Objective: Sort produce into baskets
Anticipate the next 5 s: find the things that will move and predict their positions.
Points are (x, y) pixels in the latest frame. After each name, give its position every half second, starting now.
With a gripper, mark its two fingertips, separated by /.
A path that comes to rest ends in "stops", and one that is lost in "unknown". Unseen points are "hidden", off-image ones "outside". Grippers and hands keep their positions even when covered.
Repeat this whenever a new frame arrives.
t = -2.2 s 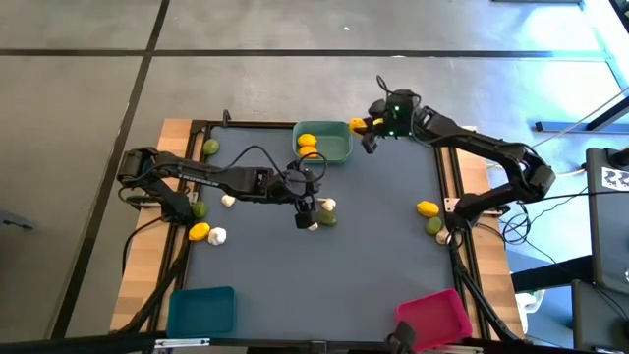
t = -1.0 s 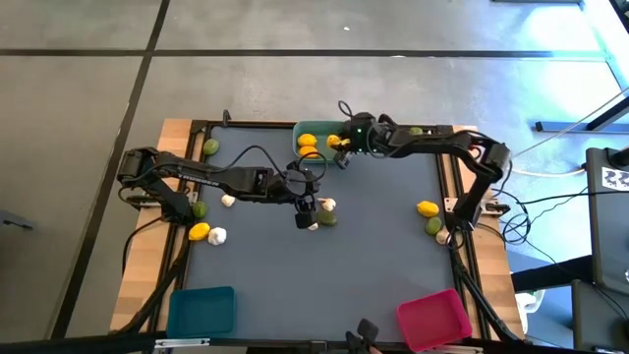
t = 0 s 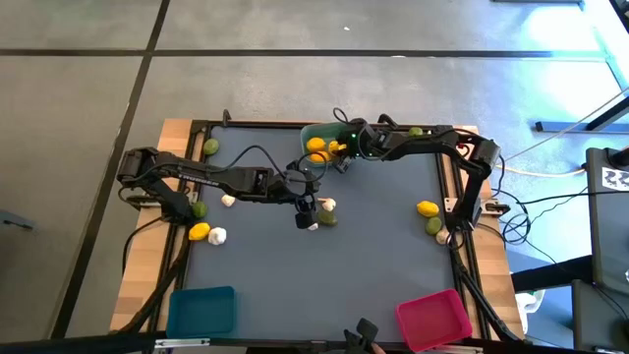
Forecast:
robot's right gripper: (334, 151)/(339, 145) (332, 154)/(340, 143) (333, 150)/(341, 138) (352, 152)/(360, 139) (383, 171)/(390, 157) (404, 183)/(412, 169) (409, 194)/(417, 180) (421, 207)/(428, 191) (426, 215)/(433, 200) (423, 216)/(430, 202) (425, 215)/(429, 206)

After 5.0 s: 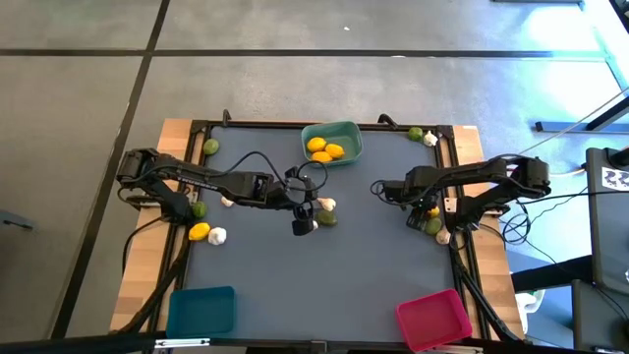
yellow lemon: (429, 209) (429, 209) (417, 201) (387, 188) (360, 172) (348, 154) (349, 144) stops
robot's left gripper: (318, 193)/(321, 209) (318, 193)/(321, 209) (318, 193)/(321, 209) (318, 193)/(321, 209) (318, 193)/(321, 209) (318, 193)/(321, 209) (318, 192)/(321, 208) (318, 192)/(321, 208) (318, 192)/(321, 208) (316, 191)/(320, 208) (285, 187)/(290, 203)
robot's right gripper: (425, 215)/(429, 206) (425, 214)/(428, 206) (411, 206)/(414, 198) (381, 191)/(384, 183) (351, 178)/(354, 169) (343, 156)/(347, 148) (346, 143)/(352, 137) (345, 147)/(350, 141) (345, 147)/(350, 140) (341, 147)/(350, 135) (329, 176)/(333, 160)

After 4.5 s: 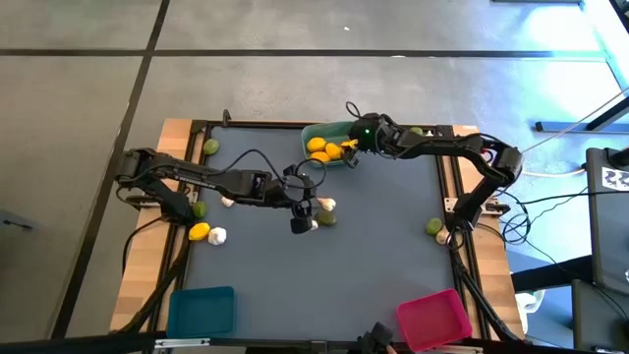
garlic bulb with stem: (228, 200) (228, 200) (228, 200) (228, 200) (228, 200) (228, 200) (230, 202) (233, 206) (237, 211) hidden hidden
robot's left gripper: (316, 191)/(320, 208) (285, 187)/(290, 203) (256, 188)/(265, 202) (237, 183)/(249, 194) (231, 186)/(243, 195) (230, 192)/(241, 200) (236, 196)/(240, 199) (239, 198)/(240, 199) (249, 207)/(250, 209) (257, 233)/(258, 236) (244, 274)/(244, 277)
robot's right gripper: (341, 147)/(350, 135) (329, 176)/(333, 160) (338, 226)/(336, 208) (335, 230)/(334, 212) stops

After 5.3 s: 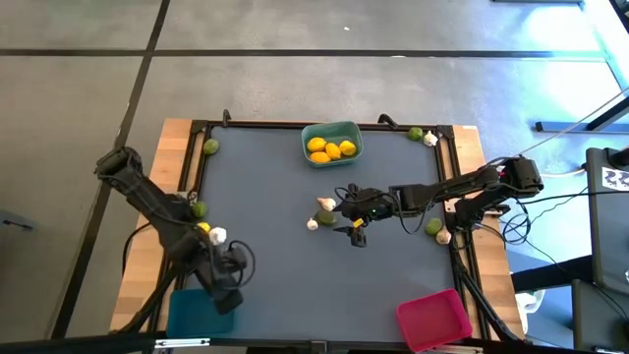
robot's left gripper: (230, 290)/(231, 292) (218, 305)/(219, 308) (220, 304)/(221, 306) (222, 300)/(223, 303) (222, 296)/(226, 306) (220, 297)/(223, 308) (213, 299)/(217, 310) (207, 293)/(212, 303) (211, 285)/(216, 295) (226, 266)/(230, 277) (229, 237)/(233, 248)

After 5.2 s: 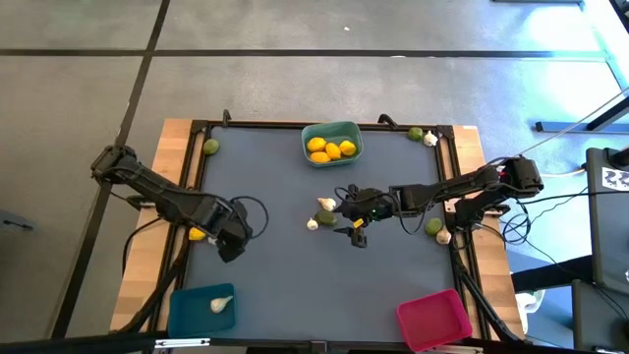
round white garlic bulb: (217, 236) (217, 236) hidden hidden hidden hidden hidden hidden hidden hidden (197, 303)
robot's left gripper: (221, 227)/(226, 237) (219, 225)/(225, 235) (212, 226)/(218, 236) (214, 229)/(220, 238) (213, 234)/(215, 237) (216, 232)/(217, 233) (227, 241)/(228, 243) (223, 266)/(224, 268) (200, 290)/(201, 291) (191, 304)/(192, 306) (188, 304)/(188, 306)

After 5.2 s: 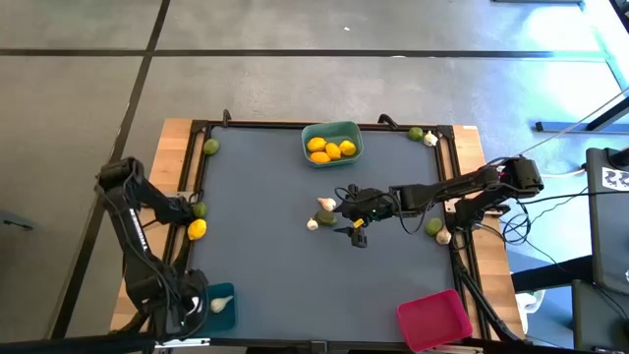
robot's left gripper: (184, 306)/(185, 307) (188, 304)/(189, 306) (186, 300)/(192, 310) (197, 286)/(203, 295) (215, 253)/(222, 261) (206, 232)/(221, 244) (202, 223)/(217, 234) (193, 224)/(209, 234) (192, 224)/(209, 232) (190, 224)/(205, 233) (190, 225)/(201, 232)

